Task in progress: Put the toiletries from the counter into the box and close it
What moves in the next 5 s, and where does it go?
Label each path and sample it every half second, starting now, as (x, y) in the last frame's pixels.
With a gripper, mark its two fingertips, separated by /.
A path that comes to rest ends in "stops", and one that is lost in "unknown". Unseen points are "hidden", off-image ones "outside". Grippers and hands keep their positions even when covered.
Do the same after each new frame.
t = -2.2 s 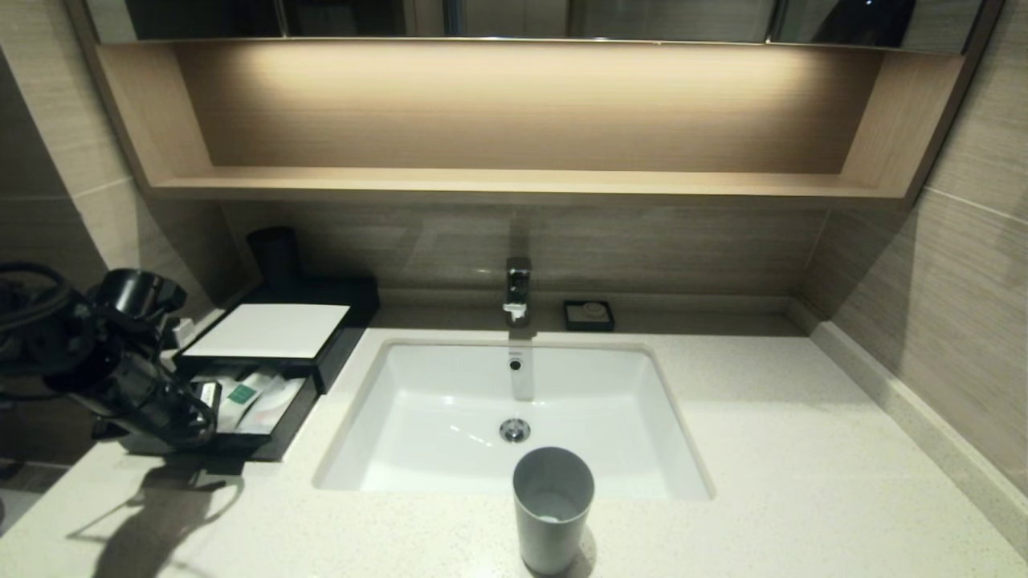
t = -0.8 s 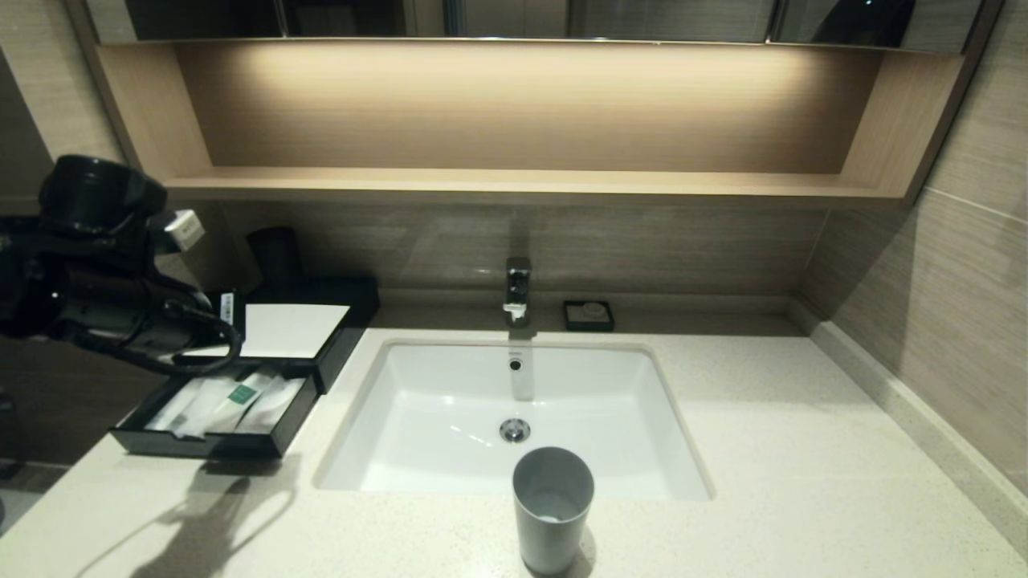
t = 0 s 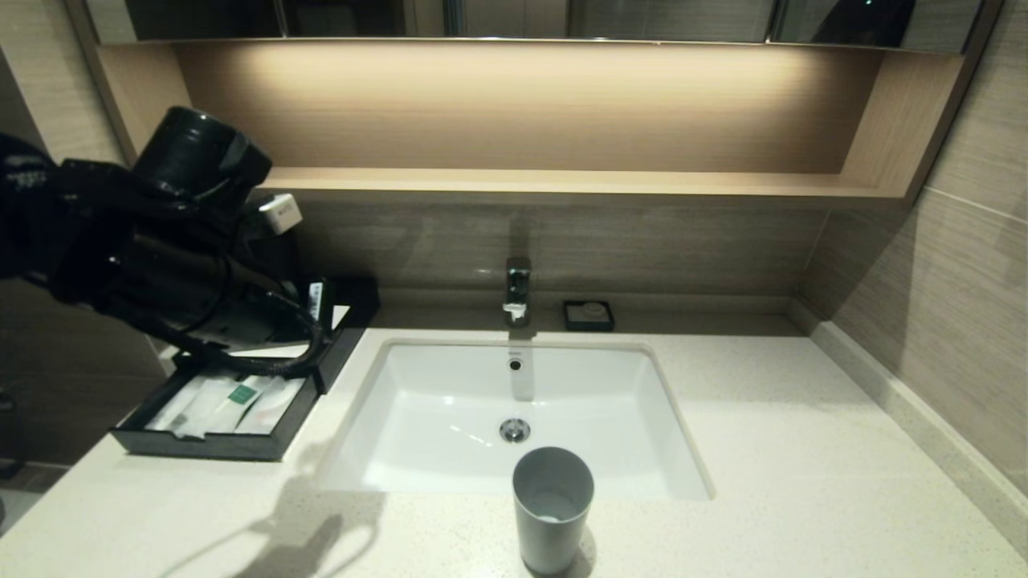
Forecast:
robot's left gripper: (323, 337)/(325, 336) (366, 370)/(368, 369) (430, 378)/(433, 377) (424, 378)/(427, 378) (420, 388)/(423, 387) (457, 408)/(459, 408) (512, 448)/(515, 449) (514, 451)/(516, 451) (490, 449)/(530, 453) (468, 449)/(550, 459) (461, 457)/(556, 469)

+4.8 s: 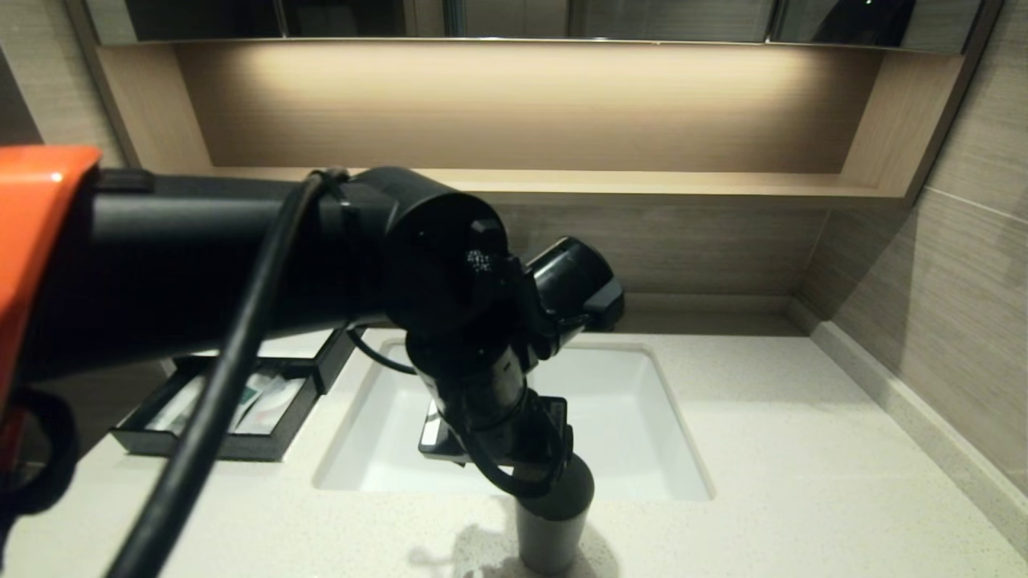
grey plastic cup: (553, 509) (553, 509) (553, 509) (549, 508) (543, 505) (539, 503) (525, 481) (456, 421) (400, 378) (345, 334) (293, 338)
robot's left gripper: (462, 453)/(555, 464) (459, 463)/(557, 476) (457, 468)/(557, 483) (465, 476)/(541, 488) (501, 483)/(504, 484) (501, 483)/(504, 483) (487, 461)/(490, 461) (415, 404)/(419, 404) (346, 349)/(349, 349) (301, 300)/(304, 300) (260, 323)/(263, 323)

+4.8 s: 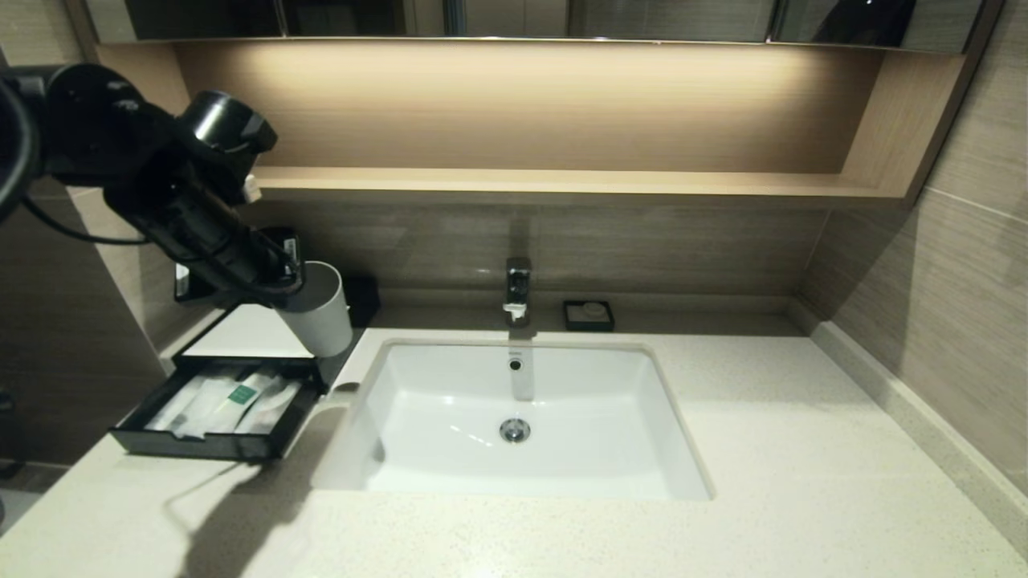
grey plastic cup: (312, 308) (267, 381) (269, 407) (271, 435) (266, 458) (260, 468) (262, 473) stops
robot's left gripper: (276, 303)/(279, 302) (228, 370)/(232, 370) (230, 401)/(234, 400) (226, 433)/(230, 432) (220, 451)/(224, 450) (216, 457)/(219, 456) (221, 464)/(224, 463) (219, 466)/(223, 465) (219, 470)/(223, 469) (207, 478)/(235, 470) (175, 477)/(254, 456)

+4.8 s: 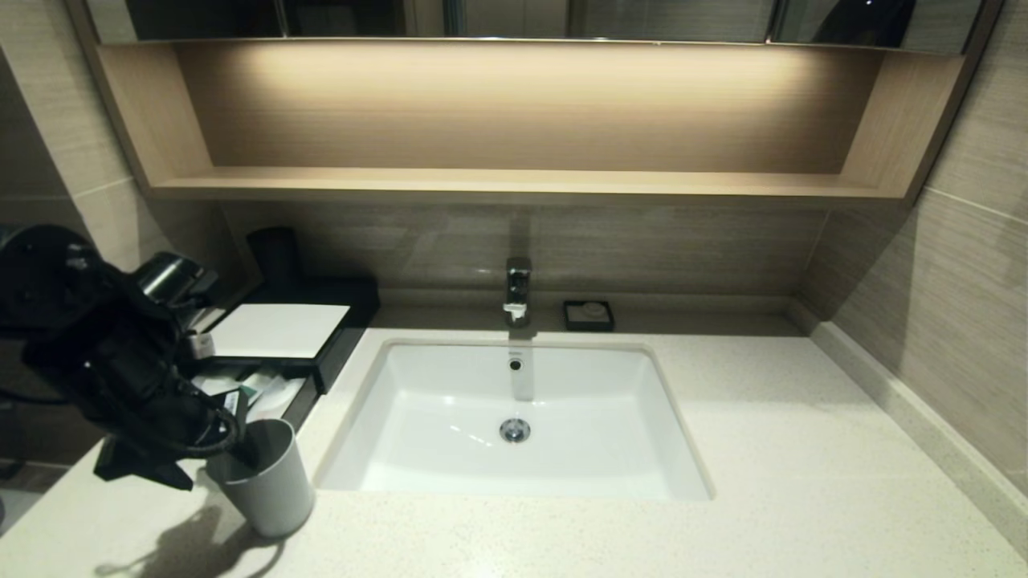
robot's left gripper: (187, 482)/(251, 464) (155, 464)/(250, 439) (124, 434)/(209, 411) (148, 482)/(152, 481) (192, 503)/(195, 503) (197, 540)/(200, 540) (199, 541)/(202, 540) (162, 569)/(219, 565) (175, 533)/(262, 524) (191, 527)/(286, 518) (207, 517)/(303, 508)

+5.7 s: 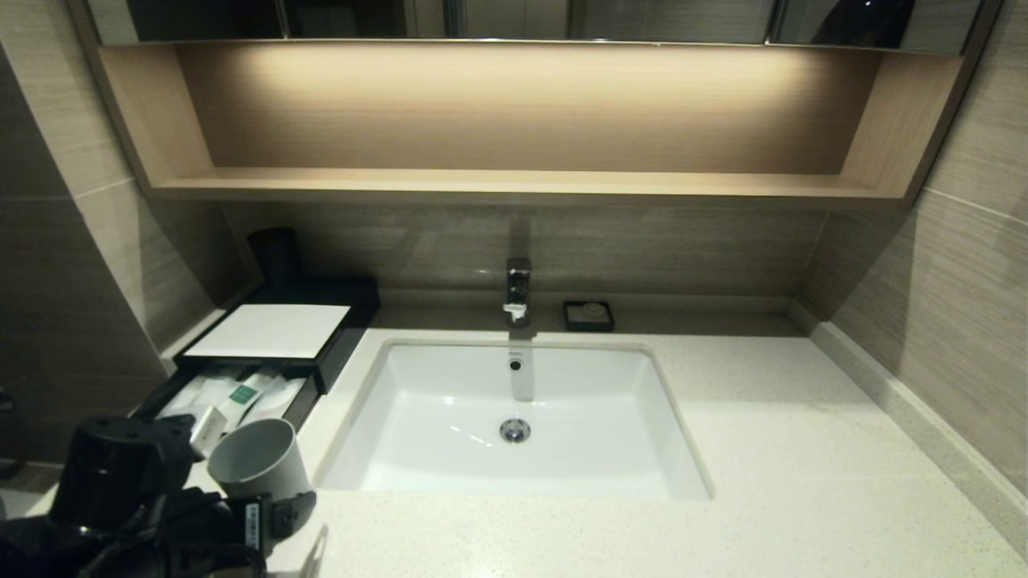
grey plastic cup: (262, 477) (262, 477) (262, 477) (262, 477) (264, 474) (265, 471) (262, 470) (251, 455) (241, 411) (250, 343) (257, 322)
robot's left gripper: (215, 509)/(310, 498) (217, 503)/(312, 492) (221, 498)/(315, 486) (223, 490)/(317, 478) (229, 490)/(317, 478) (248, 485)/(306, 476) (244, 486)/(301, 478) (231, 472)/(291, 463) (226, 428)/(286, 419) (232, 356)/(290, 345) (237, 332)/(291, 326)

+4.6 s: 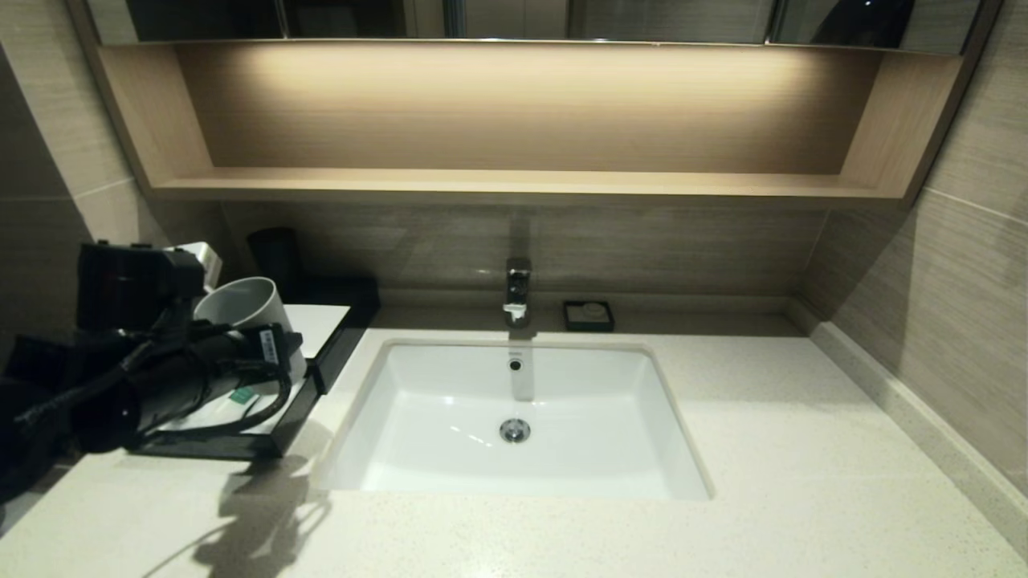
grey plastic cup: (252, 331) (258, 320) (267, 312) (274, 306) (278, 305) (283, 300) (288, 295) (293, 295) (297, 291) (300, 286) (303, 285)
robot's left gripper: (234, 350)/(292, 340) (239, 331)/(292, 324) (252, 329)/(302, 323) (255, 314)/(303, 308) (259, 315)/(305, 309) (260, 307)/(305, 301) (268, 303)/(311, 298) (272, 297)/(315, 291) (274, 291)/(316, 286) stops

